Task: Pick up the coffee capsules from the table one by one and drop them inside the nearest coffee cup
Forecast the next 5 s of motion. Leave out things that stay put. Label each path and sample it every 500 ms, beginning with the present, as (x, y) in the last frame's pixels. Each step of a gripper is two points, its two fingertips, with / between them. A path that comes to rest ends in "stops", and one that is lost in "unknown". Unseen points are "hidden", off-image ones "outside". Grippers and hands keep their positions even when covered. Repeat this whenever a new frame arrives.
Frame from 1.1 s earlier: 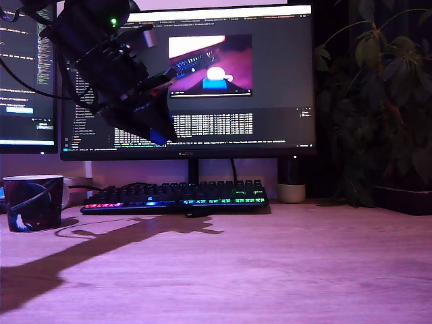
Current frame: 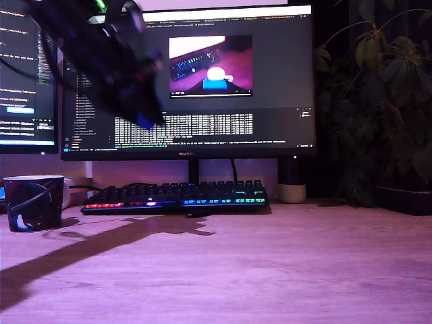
blue coffee capsule: (145, 120) (91, 113) (28, 118) (1, 126) (5, 128) (15, 145) (28, 146) (29, 153) (28, 156) (28, 157) (28, 159)
black robot gripper: (163, 126)/(148, 129) (109, 121)/(92, 122) (47, 127)/(28, 127) (18, 133)/(0, 134) (23, 135)/(4, 137) (33, 154)/(14, 155) (45, 155)/(27, 156) (46, 162)/(28, 163) (45, 166)/(27, 167) stops

